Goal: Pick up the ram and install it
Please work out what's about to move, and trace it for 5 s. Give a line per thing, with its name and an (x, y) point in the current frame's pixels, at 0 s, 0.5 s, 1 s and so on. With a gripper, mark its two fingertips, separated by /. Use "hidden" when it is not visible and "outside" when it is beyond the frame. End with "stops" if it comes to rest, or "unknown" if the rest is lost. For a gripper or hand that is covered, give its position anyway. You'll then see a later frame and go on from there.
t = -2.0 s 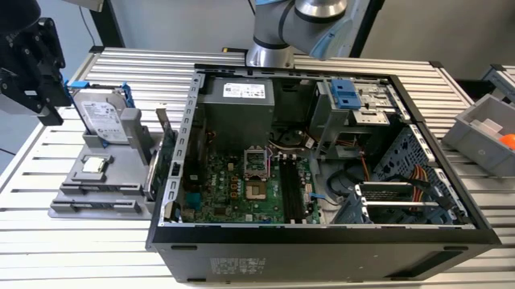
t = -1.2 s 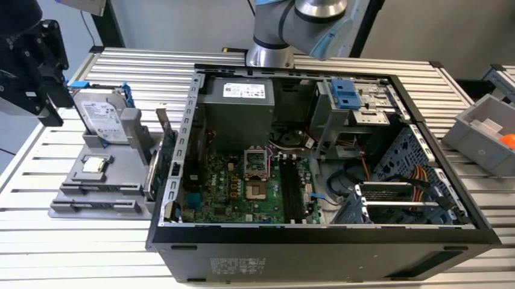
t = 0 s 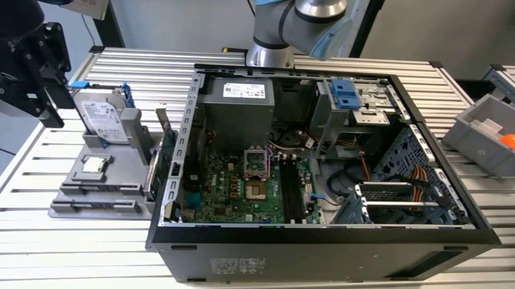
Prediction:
gripper: (62, 115)/(62, 115) (71, 87)/(43, 133) (73, 87)/(45, 133) (73, 88)/(46, 134) (73, 89)/(46, 134) (74, 91)/(48, 137) (76, 95)/(50, 140) (77, 96)/(52, 141) stops

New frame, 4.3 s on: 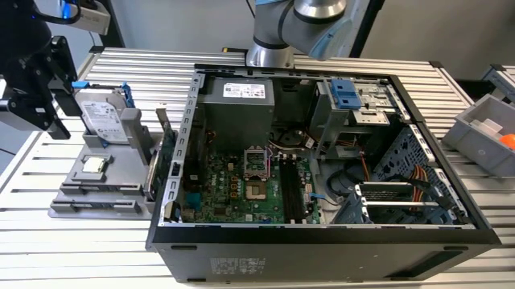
gripper: (76, 97)/(53, 142) (77, 99)/(53, 143) (78, 100)/(53, 145) (79, 102)/(54, 147) (80, 105)/(55, 149) (81, 108)/(57, 152) (83, 111)/(59, 155) (84, 114)/(61, 158) (86, 116)/(62, 161) (87, 119)/(64, 163) (87, 122)/(65, 166)

